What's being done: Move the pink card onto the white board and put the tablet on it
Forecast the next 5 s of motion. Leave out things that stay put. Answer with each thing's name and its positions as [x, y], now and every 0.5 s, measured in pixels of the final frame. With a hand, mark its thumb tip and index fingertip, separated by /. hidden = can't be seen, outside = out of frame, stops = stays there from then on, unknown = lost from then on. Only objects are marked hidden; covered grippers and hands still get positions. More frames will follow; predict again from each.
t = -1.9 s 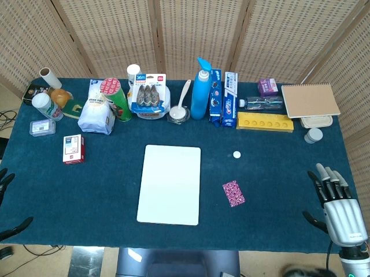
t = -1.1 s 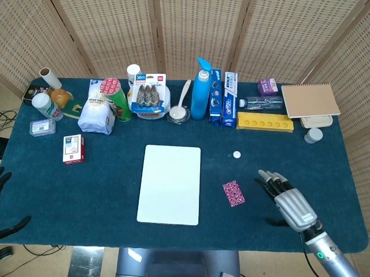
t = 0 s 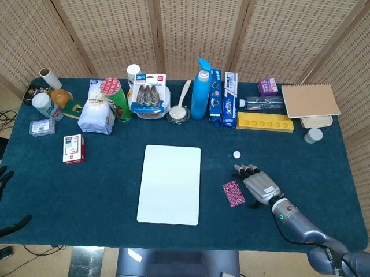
pink patterned card: [234, 193] [234, 193] [234, 193] [234, 193] [234, 193] [234, 193] [233, 194] [225, 193] [203, 192] [176, 192] [174, 185]
right robot hand: [250, 206]/[233, 175] [246, 207]/[230, 177] [243, 208]/[228, 177] [242, 207]/[229, 178] [241, 206]/[228, 180] [239, 206]/[226, 181] [237, 206]/[225, 182] [231, 205]/[220, 180] [209, 204]/[196, 180] [182, 203]/[169, 178] [187, 190]/[174, 156]

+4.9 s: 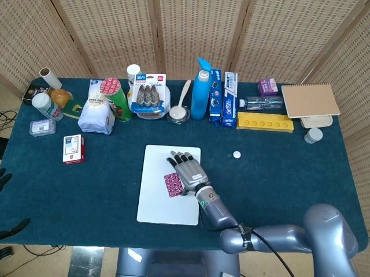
round white tablet: [236, 155] [236, 155] [236, 155] [236, 155] [236, 155] [236, 155] [236, 155] [234, 156] [225, 161] [198, 178] [179, 188]
left robot hand: [29, 219]/[11, 174] [30, 219]/[10, 174] [33, 215]/[14, 171] [34, 212]/[14, 168] [34, 212]/[14, 168] [33, 213]/[13, 168] [33, 213]/[13, 169] [33, 214]/[13, 170] [32, 215]/[12, 170] stops
right robot hand: [181, 194]/[168, 159] [209, 177]/[201, 146] [245, 157]/[243, 138] [242, 158]/[242, 141] [238, 160]/[238, 145] [237, 161]/[237, 147] [238, 160]/[238, 149] [235, 160]/[236, 151] [227, 165]/[226, 156] [200, 182]/[198, 173] [183, 192]/[180, 182]

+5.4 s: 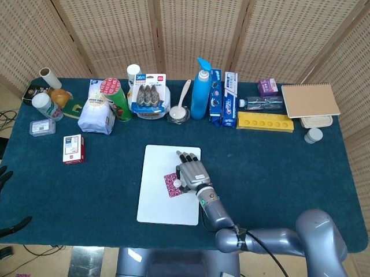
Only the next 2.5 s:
left robot hand: [31, 218]/[13, 172] [31, 218]/[12, 172] [28, 218]/[9, 173] [31, 219]/[13, 174] [33, 221]/[16, 177] [36, 220]/[19, 177]
right robot hand: [180, 188]/[179, 178] [176, 190]/[174, 180] [179, 186]/[170, 158] [212, 182]/[201, 144] [286, 184]/[290, 146] [295, 200]/[299, 163]

